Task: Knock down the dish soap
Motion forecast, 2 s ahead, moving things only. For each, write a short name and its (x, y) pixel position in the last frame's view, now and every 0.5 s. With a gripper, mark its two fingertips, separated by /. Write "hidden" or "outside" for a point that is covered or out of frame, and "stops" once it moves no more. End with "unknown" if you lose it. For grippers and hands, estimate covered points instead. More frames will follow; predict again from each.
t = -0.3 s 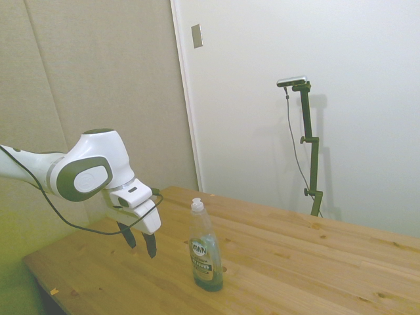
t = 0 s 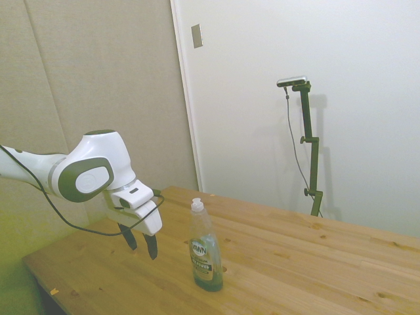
green Dawn dish soap bottle: (205, 251) (205, 251) (205, 251) (208, 248) (212, 245)
robot gripper: (135, 249)/(154, 259) (152, 253)/(169, 261) (168, 253)/(180, 258) (188, 242)/(193, 244) (203, 232)/(206, 233)

